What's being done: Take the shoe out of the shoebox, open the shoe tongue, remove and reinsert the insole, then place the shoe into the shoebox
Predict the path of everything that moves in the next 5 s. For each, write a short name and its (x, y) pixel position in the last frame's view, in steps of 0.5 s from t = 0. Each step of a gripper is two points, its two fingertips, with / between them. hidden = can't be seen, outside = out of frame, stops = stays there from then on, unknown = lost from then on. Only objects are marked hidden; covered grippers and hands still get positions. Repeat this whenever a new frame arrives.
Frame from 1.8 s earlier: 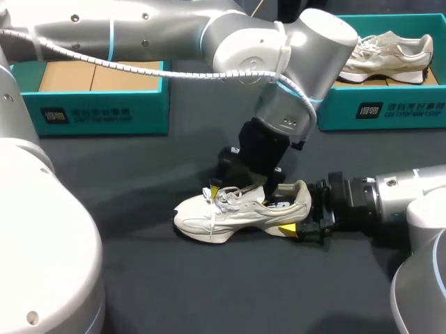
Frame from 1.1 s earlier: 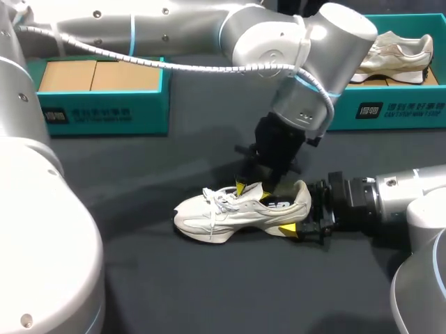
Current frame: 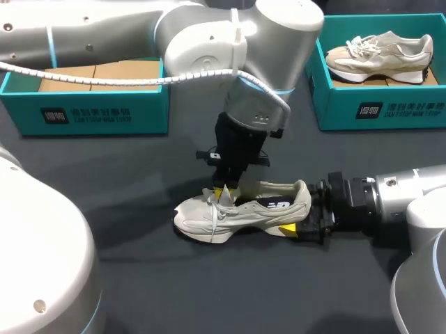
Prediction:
robot's left gripper: (221, 195)/(222, 195) (201, 202)/(203, 202) (193, 209)/(197, 209) (175, 212)/(194, 211) (187, 193)/(206, 194) (202, 162)/(222, 167) (232, 144)/(241, 150) (246, 141)/(246, 141) (249, 153)/(249, 153) (260, 163)/(260, 163) (268, 178)/(268, 178)

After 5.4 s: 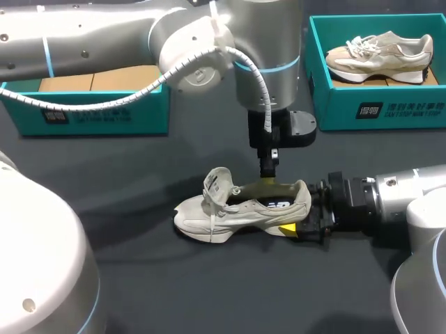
blue and black insole: (245, 212) (245, 212) (245, 212) (245, 212) (245, 212) (245, 212) (245, 211) (245, 209) (244, 206) (245, 202) (246, 198)
robot's left gripper: (268, 182)/(268, 182) (274, 198)/(274, 198) (266, 207)/(266, 207) (260, 217)/(260, 217) (256, 215)/(257, 224) (254, 214)/(255, 223) (255, 214)/(255, 215) (255, 216)/(255, 217) (248, 210)/(248, 210) (241, 197)/(241, 197) (251, 191)/(251, 191)

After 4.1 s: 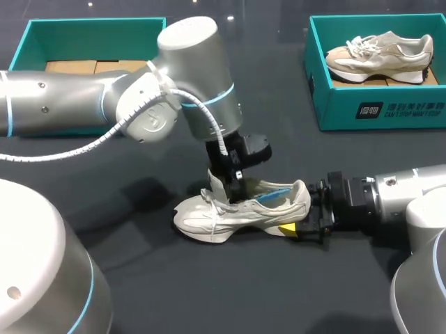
blue and black insole: (244, 206) (245, 202) (246, 197) (247, 193) (261, 188) (266, 192) (266, 192) (266, 192) (266, 192) (265, 189) (274, 173)
robot's left gripper: (245, 207)/(245, 207) (242, 196)/(242, 197) (253, 189)/(253, 190) (250, 186)/(250, 186) (266, 181)/(267, 182) (271, 177)/(275, 193) (275, 170)/(282, 197) (278, 173)/(283, 198) (286, 176)/(291, 200) (288, 179)/(291, 191) (293, 180)/(294, 182)

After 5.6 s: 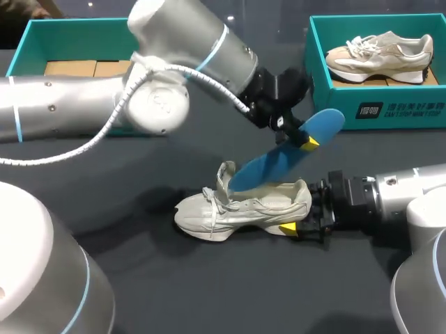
blue and black insole: (286, 154) (298, 124) (298, 120) (292, 105) (287, 90) (282, 76) (266, 76) (249, 75) (238, 76) (231, 78) (231, 78)
robot's left gripper: (313, 147)/(314, 149) (326, 121)/(326, 123) (326, 118)/(326, 119) (310, 71)/(310, 73) (304, 68)/(303, 70) (308, 53)/(308, 54) (303, 46)/(303, 47) (273, 48)/(273, 49) (260, 48)/(260, 50) (254, 51)/(254, 52) (254, 51)/(254, 52)

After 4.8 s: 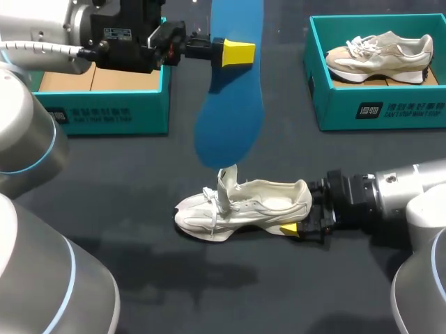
robot's right gripper: (282, 229)/(281, 199) (289, 229)/(289, 198) (297, 227)/(299, 196) (300, 227)/(303, 196) (299, 230)/(303, 197) (298, 231)/(302, 198) (298, 231)/(302, 198) (294, 226)/(296, 193) (285, 210)/(286, 177) (271, 205)/(272, 173) (265, 211)/(266, 180)

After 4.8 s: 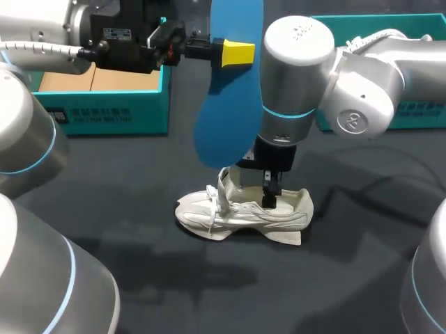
white sneaker: (245, 211) (245, 211) (246, 211) (248, 209) (254, 206) (258, 203) (259, 204) (255, 205) (248, 205) (243, 206) (242, 206)
robot's right gripper: (267, 209)/(268, 178) (262, 209)/(264, 186) (262, 201)/(262, 199) (265, 200)/(266, 199) (271, 195)/(272, 194) (278, 200)/(279, 199) (275, 202)/(276, 202) (272, 203)/(273, 202) (260, 203)/(261, 203) (259, 206)/(260, 206) (256, 209)/(258, 209)

